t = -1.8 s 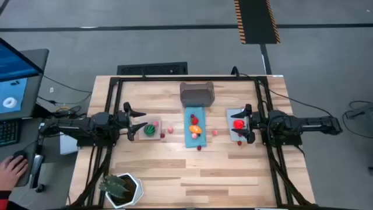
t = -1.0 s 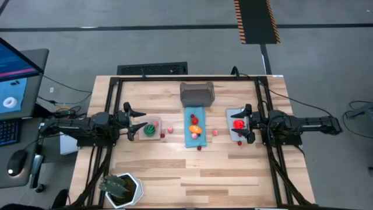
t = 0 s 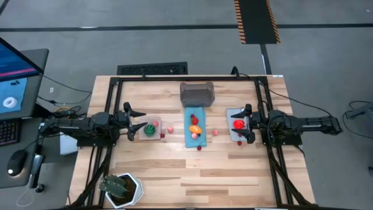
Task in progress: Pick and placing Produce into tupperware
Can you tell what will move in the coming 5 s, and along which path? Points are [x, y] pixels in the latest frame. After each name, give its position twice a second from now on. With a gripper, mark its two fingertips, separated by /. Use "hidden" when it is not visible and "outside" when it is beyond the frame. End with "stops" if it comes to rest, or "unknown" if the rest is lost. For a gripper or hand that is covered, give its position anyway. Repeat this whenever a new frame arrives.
robot's left gripper: [147, 114]/[148, 123] [147, 114]/[148, 123] [147, 114]/[148, 123] [147, 115]/[148, 122] [145, 111]/[145, 118] [144, 108]/[145, 114] [144, 107]/[146, 113] [144, 107]/[146, 113] [144, 108]/[146, 114] stops
robot's right gripper: [231, 129]/[231, 116] [231, 129]/[231, 116] [231, 129]/[231, 116] [234, 125]/[232, 114] [237, 118]/[236, 107] [237, 122]/[235, 110] [227, 129]/[228, 118] [213, 146]/[214, 133] [204, 151]/[205, 140] [200, 153]/[201, 142] [200, 151]/[202, 140]

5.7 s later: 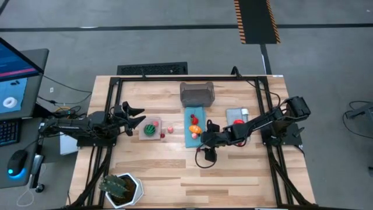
dark red berry: [199, 149] [198, 150] [198, 150] [197, 151] [195, 147] [193, 144] [196, 122] [200, 96] [202, 90] [204, 90] hidden
robot's right gripper: [200, 149]/[202, 140] [200, 149]/[201, 141] [200, 148]/[201, 144] [201, 148]/[201, 148] [200, 148]/[200, 148] [197, 143]/[197, 143] [196, 121]/[196, 121] [203, 93]/[203, 93] [205, 87]/[205, 87] [202, 91]/[202, 90] [200, 93]/[201, 92]

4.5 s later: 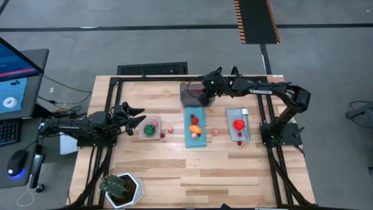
dark red berry: [204, 90] hidden hidden hidden hidden [202, 100] stops
robot's right gripper: [202, 91]/[202, 90] [200, 93]/[201, 92] [189, 113]/[189, 111] [199, 128]/[198, 126] [219, 131]/[220, 129] [234, 138]/[236, 136] [238, 144]/[240, 142] [237, 145]/[241, 140] [237, 142]/[241, 137] stops

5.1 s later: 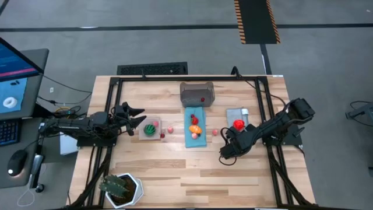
robot's right gripper: [237, 141]/[242, 137] [240, 140]/[240, 140] [240, 140]/[240, 140] [238, 139]/[238, 139] [227, 134]/[227, 134] [213, 114]/[213, 114] [205, 94]/[205, 94] [206, 89]/[206, 89] [202, 92]/[203, 91] [192, 117]/[192, 116] [217, 144]/[216, 142]

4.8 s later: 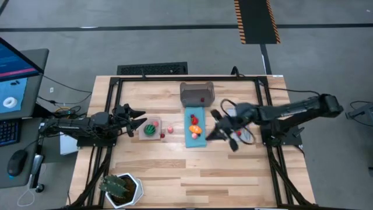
dark red berry: [163, 136] [163, 136] [163, 136] [163, 136] [163, 136] [163, 136] [163, 136] [163, 136] [164, 135] [168, 131] [179, 111]
robot's left gripper: [146, 113]/[147, 119] [147, 115]/[148, 122] [149, 119]/[150, 126] [162, 121]/[163, 129] [164, 119]/[166, 127] [154, 122]/[157, 129] [158, 129]/[159, 136] [159, 129]/[161, 137] [160, 133]/[160, 133] [167, 131]/[167, 131] [176, 109]/[176, 109]
robot's right gripper: [207, 140]/[207, 138] [226, 145]/[225, 143] [231, 150]/[230, 148] [231, 151]/[230, 150] stops

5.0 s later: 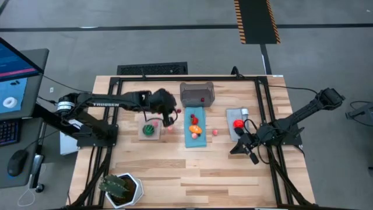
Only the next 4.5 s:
robot's left gripper: [176, 109]/[176, 109] [184, 90]/[184, 90] [191, 89]/[191, 89] [191, 91]/[193, 94] [189, 111]/[189, 116] [188, 114]/[188, 119] stops

